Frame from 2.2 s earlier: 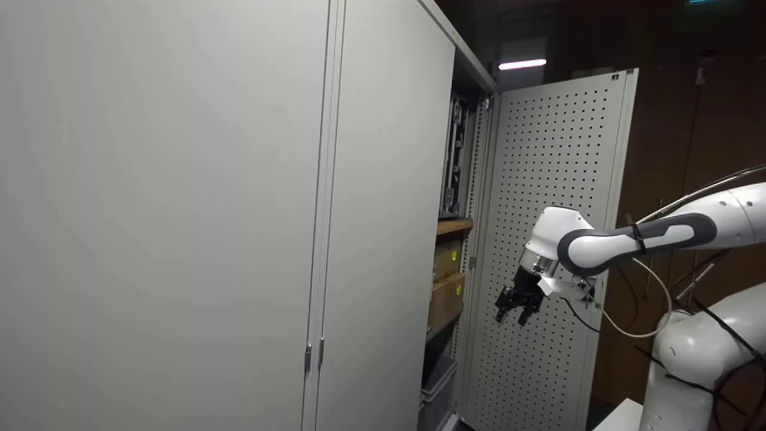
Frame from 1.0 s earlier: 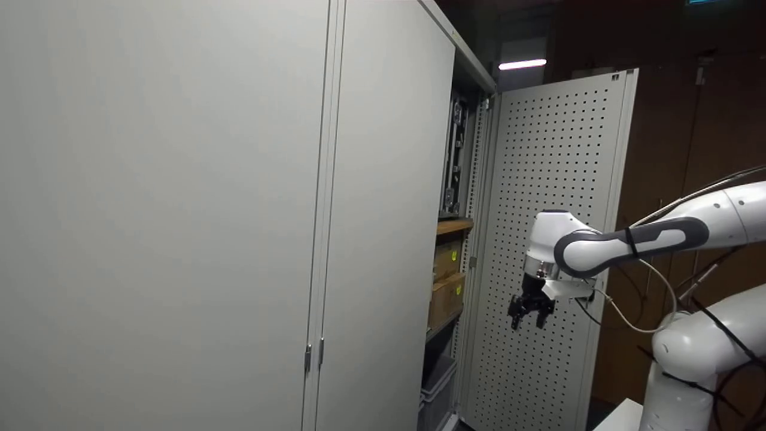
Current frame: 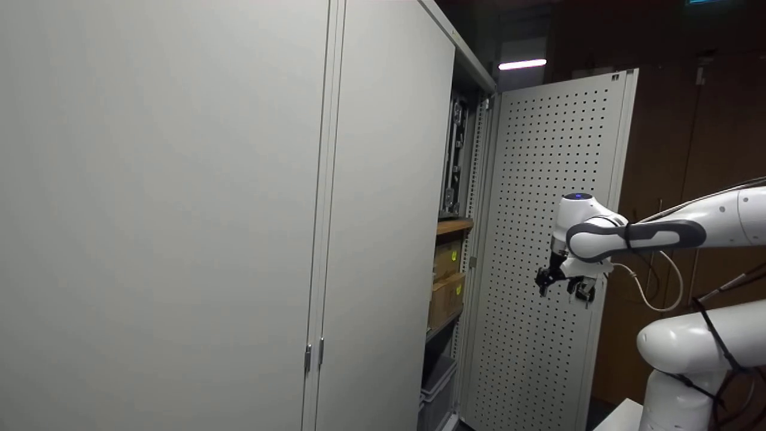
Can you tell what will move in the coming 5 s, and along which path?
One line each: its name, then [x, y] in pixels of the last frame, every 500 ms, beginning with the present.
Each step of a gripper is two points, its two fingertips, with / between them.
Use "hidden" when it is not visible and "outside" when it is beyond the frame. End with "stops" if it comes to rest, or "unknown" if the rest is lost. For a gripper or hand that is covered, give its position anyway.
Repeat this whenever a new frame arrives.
gripper: [567, 292]/[542, 295] [584, 277]/[562, 284] [601, 266]/[579, 275] [622, 262]/[598, 269] [631, 265]/[605, 267] [629, 265]/[603, 266] [629, 265]/[603, 266] [633, 265]/[607, 267] [641, 261]/[614, 262] [644, 251]/[616, 252] [651, 242]/[623, 242]

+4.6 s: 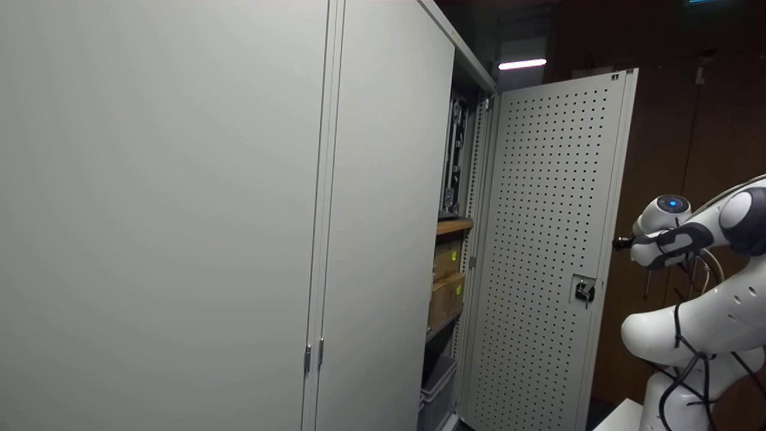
gripper: [645, 249]/[617, 249] [652, 241]/[624, 241] [656, 237]/[628, 237] [658, 235]/[631, 235] [654, 233]/[629, 233] [650, 230]/[626, 231] [645, 229]/[624, 231] [645, 227]/[624, 228] [642, 226]/[622, 227] [637, 225]/[619, 227] [632, 223]/[615, 225]

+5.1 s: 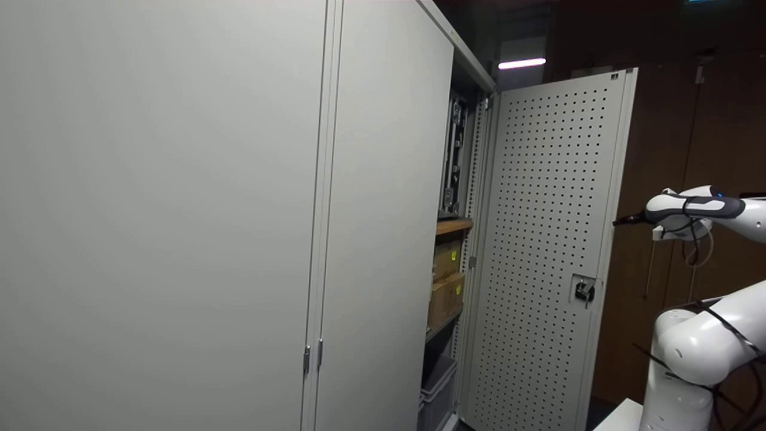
gripper: [631, 222]/[614, 224] [628, 222]/[611, 224] [626, 221]/[610, 223] [621, 219]/[605, 221] [615, 218]/[600, 220] [611, 216]/[597, 219] [607, 212]/[594, 216] [603, 210]/[591, 214] [601, 208]/[588, 212] [597, 206]/[585, 210] [593, 204]/[582, 209]

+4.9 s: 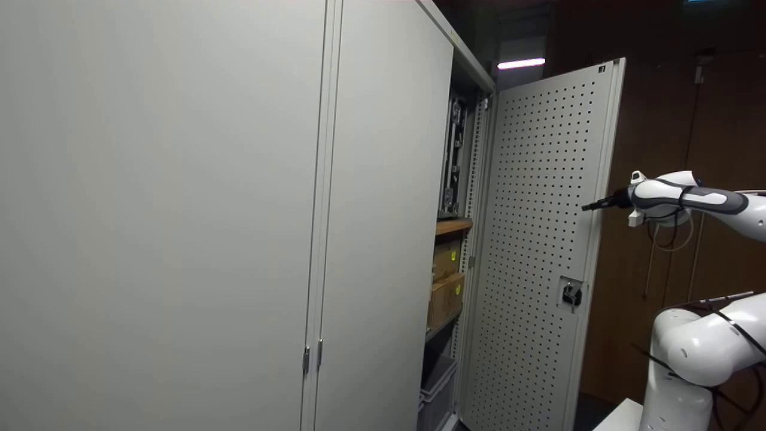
grey perforated cabinet door: [530, 273] [529, 273] [527, 274] [525, 274] [520, 274] [518, 274] [516, 274] [514, 274] [512, 274] stops
gripper: [594, 204]/[582, 209] [590, 203]/[579, 207] [587, 202]/[576, 207] [580, 199]/[570, 205] [570, 198]/[562, 204] [566, 197]/[558, 203] [563, 195]/[555, 201] [557, 192]/[550, 199] [551, 192]/[545, 199] [547, 191]/[541, 198] [541, 190]/[535, 198]

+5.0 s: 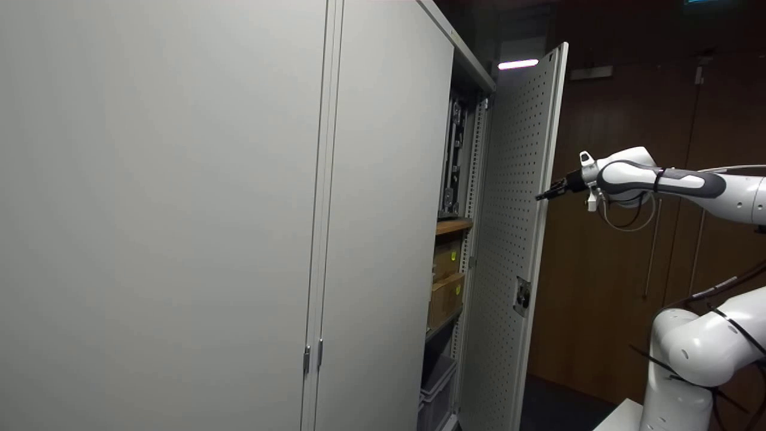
grey perforated cabinet door: [507, 274] [504, 274] [501, 274] [498, 274] [495, 274] stops
gripper: [541, 190]/[535, 198] [534, 190]/[528, 198] [528, 189]/[522, 197] [522, 188]/[517, 197] [516, 188]/[511, 196] [509, 186]/[505, 194] stops

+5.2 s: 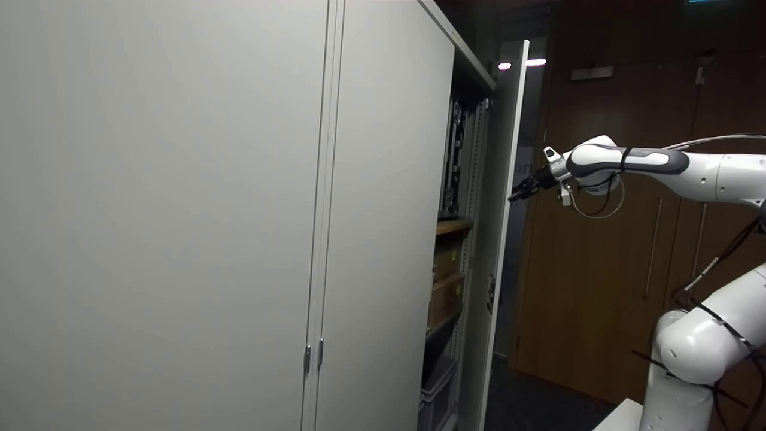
gripper: [511, 191]/[509, 200] [521, 195]/[518, 203] [537, 199]/[531, 208] [552, 198]/[543, 205] [556, 201]/[548, 205] stops

